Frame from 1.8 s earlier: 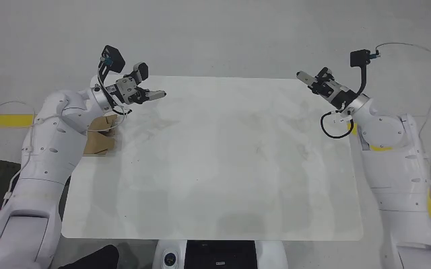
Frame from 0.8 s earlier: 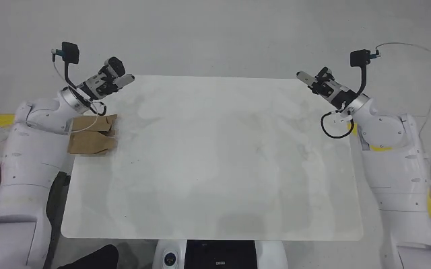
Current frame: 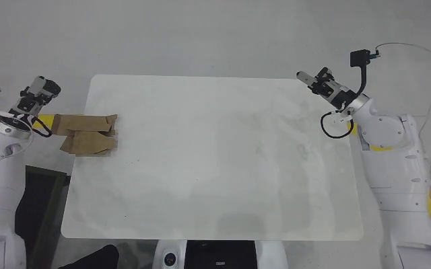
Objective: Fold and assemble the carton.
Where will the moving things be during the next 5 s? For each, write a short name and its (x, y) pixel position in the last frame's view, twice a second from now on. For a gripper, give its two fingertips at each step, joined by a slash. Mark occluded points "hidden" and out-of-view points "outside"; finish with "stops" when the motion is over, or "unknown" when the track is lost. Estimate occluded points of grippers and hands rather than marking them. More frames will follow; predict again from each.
brown cardboard carton: (87, 133) (87, 133) (87, 133) (87, 133) (82, 126) (75, 107) (101, 92) (145, 94) (179, 114) (195, 130) (202, 137)
robot's left gripper: (53, 82)/(42, 78) (29, 110)/(9, 99) (52, 131)/(40, 111) (69, 134)/(62, 115) (66, 117)/(66, 116) (50, 90)/(50, 89) (83, 63)/(83, 63) (141, 63)/(141, 63) (187, 88)/(188, 88) (207, 104)/(207, 104) (216, 111)/(216, 111)
robot's right gripper: (298, 74)/(315, 72) (298, 74)/(315, 72) (298, 74)/(315, 72) (298, 74)/(315, 72) (298, 74)/(315, 72) (298, 74)/(315, 72) (298, 74)/(315, 72) (298, 74)/(315, 72) (298, 75)/(315, 72) (261, 107)/(273, 93) (234, 128)/(237, 112)

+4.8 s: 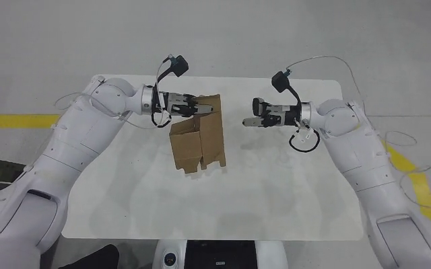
brown cardboard carton: (200, 135) (205, 140) (206, 140) (207, 139) (213, 126) (221, 104) (224, 96) (222, 97) (219, 105) (217, 137) (216, 148)
robot's left gripper: (213, 109)/(213, 109) (218, 113)/(218, 113) (219, 113)/(219, 113) (218, 110)/(218, 112) (198, 86)/(193, 104) (191, 98)/(189, 113) (198, 106)/(195, 110) (203, 106)/(203, 106) (195, 106)/(195, 106) (195, 139)/(195, 139) (196, 147)/(196, 147)
robot's right gripper: (244, 124)/(249, 107) (225, 136)/(225, 120) (215, 140)/(215, 133) (214, 139)/(214, 139) (221, 125)/(221, 125) (232, 102)/(232, 102) (234, 94)/(234, 94) (233, 95)/(233, 95) (252, 92)/(248, 96) (257, 114)/(254, 117) (249, 134)/(247, 133)

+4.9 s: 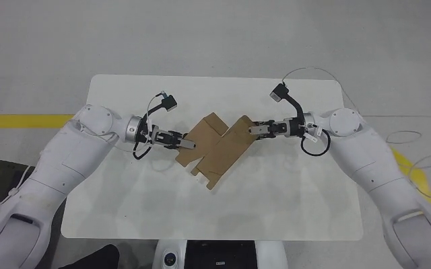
brown cardboard carton: (216, 148) (215, 150) (214, 152) (212, 150) (216, 139) (214, 124) (212, 115) (210, 114) (208, 115) stops
robot's left gripper: (196, 146)/(196, 146) (195, 148)/(195, 148) (195, 148)/(195, 148) (193, 147)/(193, 147) (188, 134)/(186, 133) (186, 120)/(180, 122) (186, 116)/(178, 114) (181, 115)/(170, 112) (181, 110)/(171, 102) (182, 110)/(176, 99) (185, 114)/(184, 106)
robot's right gripper: (252, 131)/(249, 131) (240, 141)/(239, 140) (234, 145)/(234, 145) (233, 145)/(233, 145) (236, 136)/(236, 135) (238, 121)/(238, 122) (231, 114)/(231, 114) (230, 114)/(230, 114) (226, 116)/(226, 116) stops

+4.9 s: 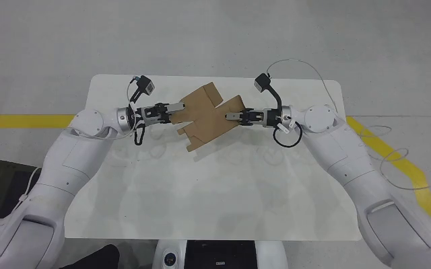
brown cardboard carton: (207, 116) (207, 116) (207, 116) (207, 115) (203, 128) (203, 135) (203, 137) (204, 137) (208, 137) (211, 137) (213, 132)
robot's left gripper: (185, 113)/(183, 105) (185, 111)/(185, 108) (185, 111)/(185, 111) (185, 109)/(185, 109) (191, 123)/(191, 123) (192, 129)/(192, 129) (192, 131)/(192, 131) (192, 131)/(192, 131) (192, 132)/(192, 132) (192, 132)/(192, 132) (190, 130)/(188, 131)
robot's right gripper: (225, 116)/(225, 116) (225, 116)/(225, 116) (225, 116)/(225, 116) (243, 104)/(245, 108) (241, 118)/(237, 115) (221, 130)/(219, 128) (217, 127)/(217, 126) (211, 129)/(212, 128) (208, 128)/(208, 128) (205, 130)/(205, 130) (207, 126)/(207, 126)

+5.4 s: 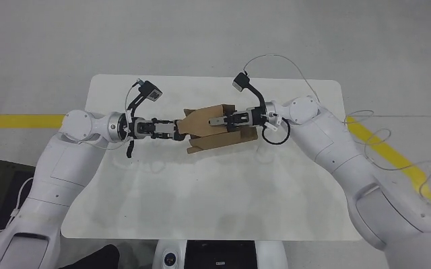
brown cardboard carton: (215, 128) (212, 130) (210, 132) (213, 129) (215, 134) (210, 145) (211, 141) (216, 126) (215, 115) (209, 110) (202, 106)
robot's left gripper: (187, 130)/(174, 129) (193, 130)/(174, 126) (199, 130)/(187, 131) (199, 129)/(188, 133) (189, 126)/(182, 128) (190, 124)/(183, 126) (191, 125)/(184, 128) (191, 124)/(183, 127) (194, 130)/(184, 133) (197, 134)/(187, 137) (198, 134)/(189, 137)
robot's right gripper: (209, 122)/(209, 122) (205, 124)/(205, 124) (199, 128)/(199, 128) (202, 125)/(202, 125) (208, 128)/(208, 128) (201, 144)/(201, 144) (201, 140)/(201, 139) (211, 120)/(211, 120) (213, 104)/(213, 104) (205, 101)/(205, 101) (196, 106)/(197, 106)

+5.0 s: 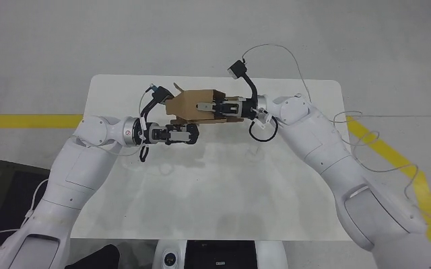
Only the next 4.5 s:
brown cardboard carton: (202, 106) (203, 103) (203, 100) (218, 109) (233, 117) (234, 121) (232, 122) (221, 128) (217, 128) (229, 108)
robot's left gripper: (198, 134)/(189, 137) (195, 130)/(187, 133) (194, 128)/(185, 131) (186, 121)/(177, 124) (174, 111)/(176, 119) (180, 112)/(191, 129) (192, 115)/(203, 137) (191, 114)/(201, 137) (190, 111)/(199, 133) (189, 117)/(199, 140)
robot's right gripper: (196, 106)/(197, 106) (197, 107)/(197, 107) (196, 109)/(196, 109) (216, 106)/(216, 106) (228, 116)/(228, 116) (237, 120)/(237, 120) (228, 123)/(228, 123) (216, 131)/(216, 131) (212, 132)/(212, 132) (225, 110)/(224, 110)

